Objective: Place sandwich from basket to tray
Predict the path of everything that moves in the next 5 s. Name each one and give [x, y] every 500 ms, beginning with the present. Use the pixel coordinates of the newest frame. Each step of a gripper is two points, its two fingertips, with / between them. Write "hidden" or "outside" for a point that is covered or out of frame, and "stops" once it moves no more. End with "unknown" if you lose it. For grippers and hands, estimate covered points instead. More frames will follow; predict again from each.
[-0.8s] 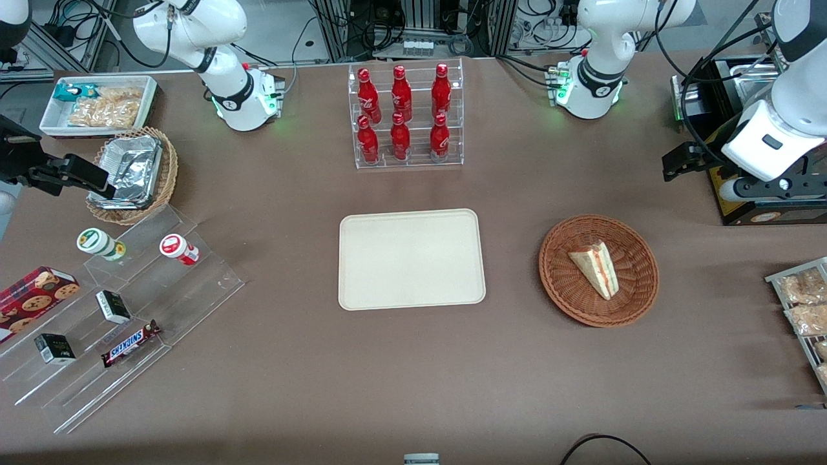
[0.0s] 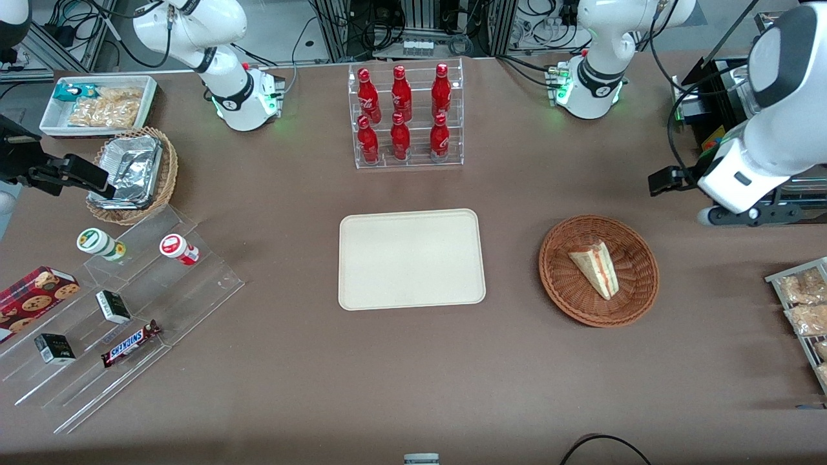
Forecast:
triangular sandwich: [596, 269] [596, 269] [596, 269] [596, 269] [596, 269] [596, 269] [596, 269] [596, 268] [594, 264] [572, 256] [513, 255]
gripper: [653, 192]/[702, 189] [629, 214]/[672, 212] [613, 227]/[652, 225] [600, 237]/[635, 227] [591, 248]/[619, 230] [588, 257]/[612, 237] [583, 266]/[607, 245] [586, 265]/[598, 255] [595, 254]/[600, 251] [568, 242]/[573, 240] [502, 239]/[507, 238]

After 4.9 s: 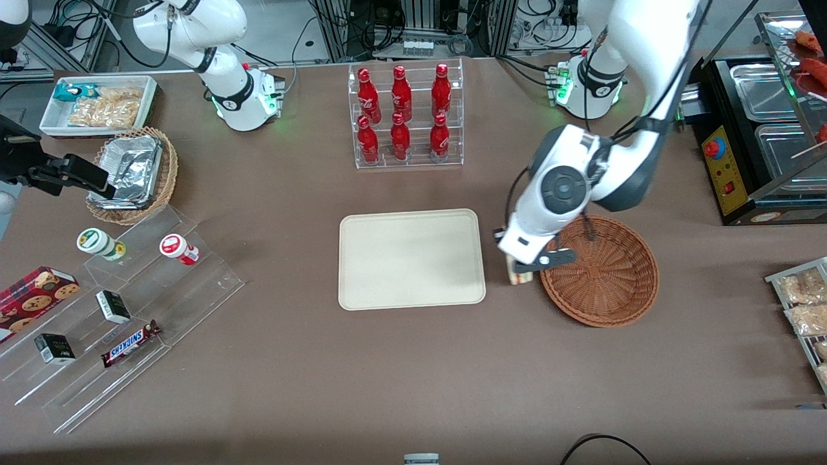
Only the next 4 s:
triangular sandwich: [519, 254] [478, 256] [436, 258] [410, 260] stops
gripper: [513, 240]/[518, 238] [449, 236]/[454, 236] [411, 244]/[415, 243] [406, 247]/[411, 246] [391, 249]/[418, 243] [403, 231]/[441, 224] [444, 237]/[483, 227] [519, 241]/[561, 233] [572, 220]/[617, 215]

